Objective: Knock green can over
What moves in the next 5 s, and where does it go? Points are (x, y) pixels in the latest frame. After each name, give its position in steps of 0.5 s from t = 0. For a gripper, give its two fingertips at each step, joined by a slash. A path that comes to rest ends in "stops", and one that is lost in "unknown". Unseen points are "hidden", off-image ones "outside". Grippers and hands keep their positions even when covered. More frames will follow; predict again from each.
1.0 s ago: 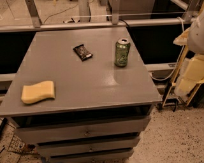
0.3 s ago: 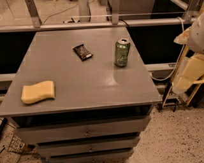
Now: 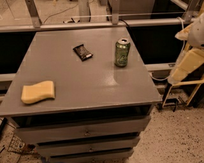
green can: (122, 53) (122, 53) (122, 53) (122, 53) (122, 53) (122, 53) (122, 53) (121, 53) (119, 53) (117, 49) (114, 52)
robot gripper: (171, 82)/(176, 36) (151, 65)/(164, 32) (132, 55)/(149, 33) (131, 56)/(146, 35) (126, 60)/(140, 40) (121, 61)/(132, 42) (116, 62)/(124, 44) (113, 60)/(121, 46) (113, 57)/(116, 49) (112, 55)/(114, 47) (112, 59)/(111, 50)

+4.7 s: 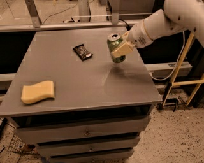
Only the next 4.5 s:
green can: (116, 48) (113, 53) (111, 59) (109, 65) (107, 70) (108, 71) (110, 71) (117, 72) (120, 71) (120, 68)
robot gripper: (112, 55)/(113, 46) (111, 61)/(110, 51) (111, 66)/(109, 56) (110, 72)/(108, 61) (110, 77)/(108, 66) (111, 78)/(108, 66) (112, 79)/(110, 66) (119, 81)/(112, 56) (124, 82)/(114, 48) (126, 81)/(116, 46)

